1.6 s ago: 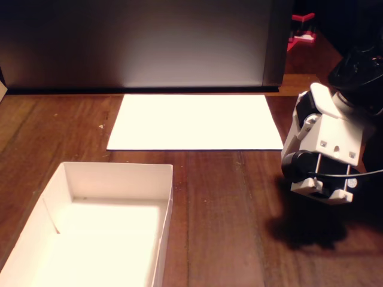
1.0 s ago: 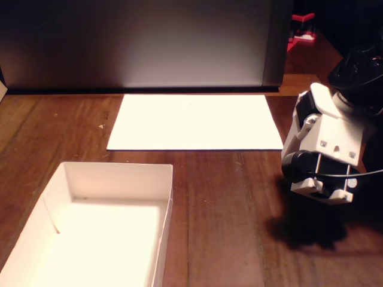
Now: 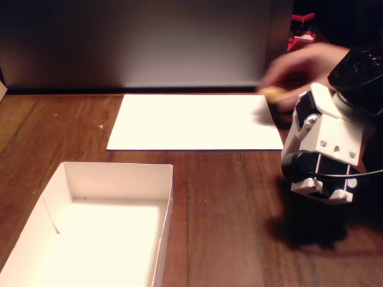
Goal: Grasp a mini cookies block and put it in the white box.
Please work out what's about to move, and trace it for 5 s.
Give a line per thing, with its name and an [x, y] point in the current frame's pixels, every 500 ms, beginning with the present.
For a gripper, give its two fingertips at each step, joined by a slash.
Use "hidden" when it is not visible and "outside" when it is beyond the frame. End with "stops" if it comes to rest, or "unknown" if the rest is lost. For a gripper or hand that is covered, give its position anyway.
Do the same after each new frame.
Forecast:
mini chocolate chip cookie: [274, 94] [237, 108] [208, 119] stops
gripper: [284, 179]/[284, 179] [284, 179]/[284, 179] [284, 179]/[284, 179] [284, 179]/[284, 179] [284, 179]/[284, 179] [284, 179]/[284, 179] [284, 179]/[284, 179] [269, 168]/[269, 168] [257, 99]/[254, 97] [246, 65]/[242, 61] [240, 93]/[229, 87]

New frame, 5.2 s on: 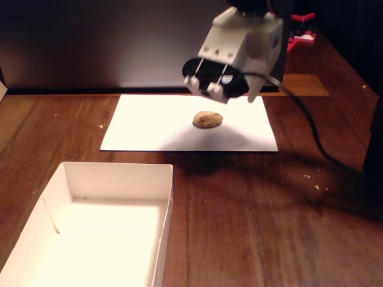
mini chocolate chip cookie: [208, 119] [208, 119] [208, 119] [208, 119] [208, 119] [207, 119] [207, 119] [206, 118] [204, 118] [204, 118] [197, 91]
gripper: [239, 109]/[221, 102] [222, 122]/[197, 113] [219, 120]/[189, 109] [222, 129]/[193, 119] [221, 133]/[193, 123] [217, 137]/[187, 127] [216, 133]/[188, 123] [215, 133]/[190, 123] [213, 133]/[197, 126] [212, 132]/[196, 125] [204, 117]/[188, 110]

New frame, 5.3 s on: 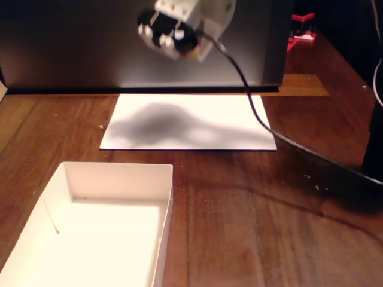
mini chocolate chip cookie: [186, 51] [167, 40] [129, 72] [119, 99] [126, 138] [134, 180] [143, 222] [145, 231] stops
gripper: [190, 71]/[173, 61] [170, 46]/[148, 33] [142, 86]/[112, 74] [138, 126]/[99, 114] [118, 188]/[79, 180] [115, 189]/[67, 179] [116, 197]/[72, 190] [129, 177]/[129, 177] [156, 94]/[156, 94] [178, 83]/[178, 83] [218, 107]/[218, 107]

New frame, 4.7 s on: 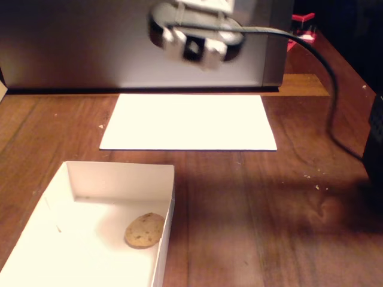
gripper: [193, 79]/[193, 79] [223, 109]/[223, 109] [260, 143]/[260, 143] [259, 153]/[259, 153] [273, 174]/[273, 174] [285, 179]/[285, 179] [292, 186]/[292, 186] stops

